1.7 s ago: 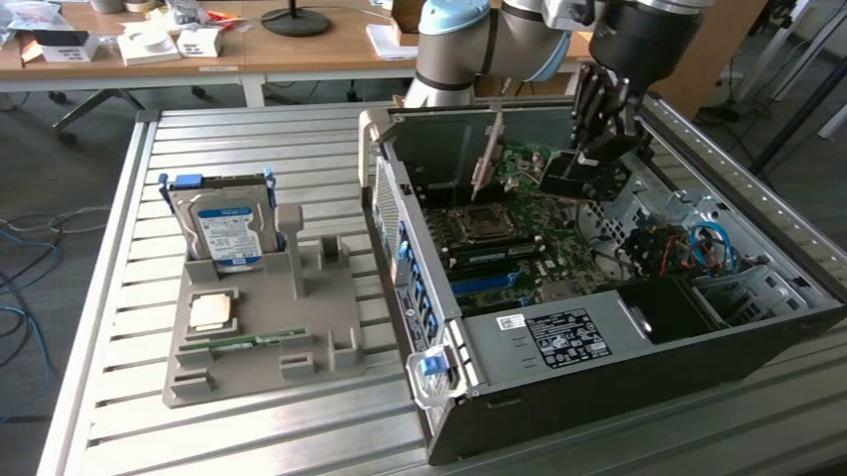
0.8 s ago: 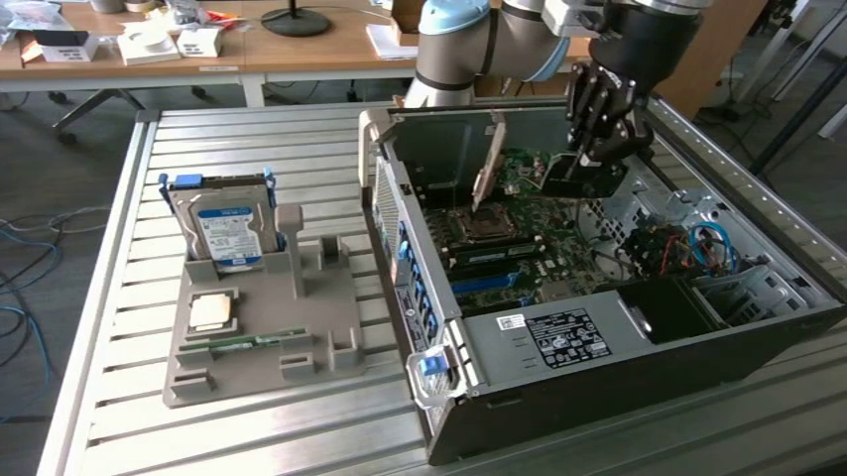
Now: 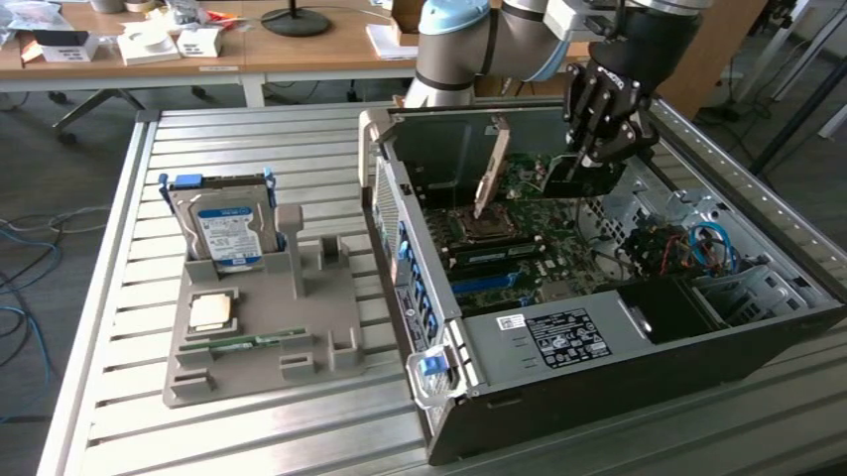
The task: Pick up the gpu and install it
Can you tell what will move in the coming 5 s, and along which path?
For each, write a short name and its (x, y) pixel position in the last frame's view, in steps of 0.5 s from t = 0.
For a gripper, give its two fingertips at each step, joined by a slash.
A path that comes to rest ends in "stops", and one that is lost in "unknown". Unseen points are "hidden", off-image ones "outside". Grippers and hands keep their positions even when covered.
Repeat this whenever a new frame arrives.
graphics card with metal bracket: (553, 175) (554, 175) (556, 176) (555, 178) (555, 181) (553, 183) (551, 188) (549, 192) (548, 195) (546, 199) (544, 202)
gripper: (562, 190)/(568, 200) (562, 190)/(568, 200) (566, 189)/(572, 200) (565, 190)/(571, 201) (564, 194)/(570, 204) (562, 197)/(568, 208) (560, 202)/(566, 212) (559, 206)/(565, 216) (557, 210)/(563, 220) (556, 213)/(562, 223) (555, 216)/(560, 226)

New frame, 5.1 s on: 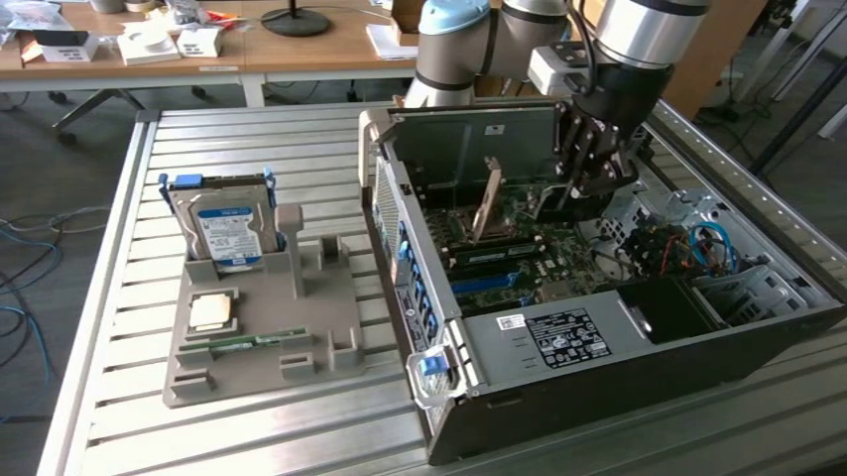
graphics card with metal bracket: (544, 202) (543, 206) (541, 210) (539, 214) (537, 217) (535, 219) (532, 221) (529, 223) (525, 225) (522, 227) (519, 229)
gripper: (554, 217)/(560, 227) (553, 220)/(559, 230) (552, 223)/(557, 234) (550, 227)/(556, 237) (549, 230)/(554, 240) (547, 234)/(553, 244) (547, 234)/(552, 244) (541, 235)/(547, 245) (536, 236)/(542, 246) stops

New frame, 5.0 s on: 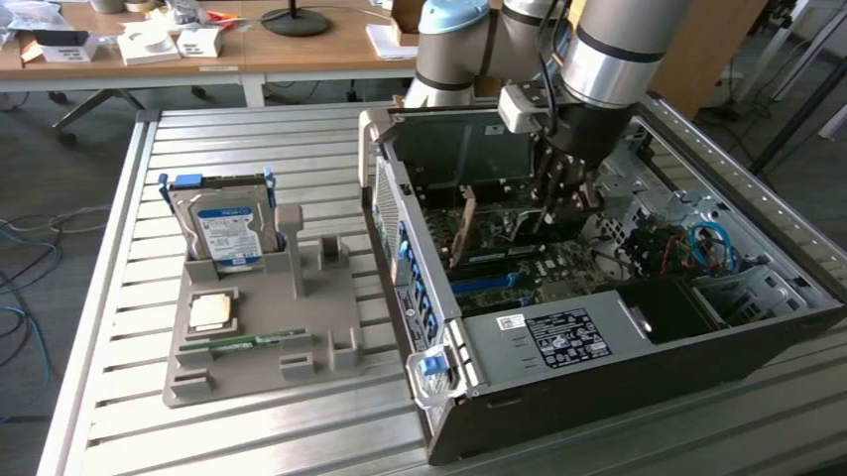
graphics card with metal bracket: (519, 229) (516, 232) (514, 235) (512, 238) (509, 240) (507, 243) (506, 244) stops
gripper: (531, 240)/(536, 250) (529, 244)/(534, 254) (528, 246)/(533, 257) (524, 248)/(529, 258) (521, 250)/(526, 261) (518, 254)/(523, 264) (516, 256)/(521, 266) stops

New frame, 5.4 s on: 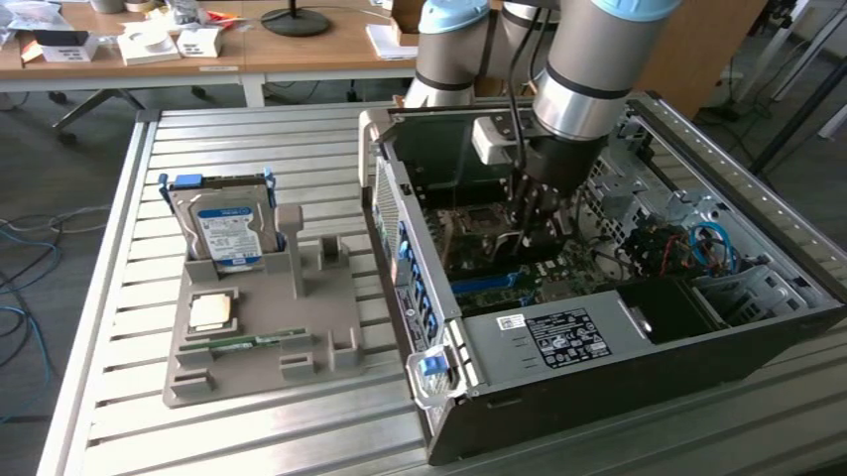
gripper: (511, 261)/(515, 272) (510, 262)/(514, 273) (509, 263)/(514, 274) (509, 264)/(513, 274) (506, 264)/(511, 275) (503, 265)/(508, 275) (502, 267)/(506, 277) (501, 268)/(505, 278) stops

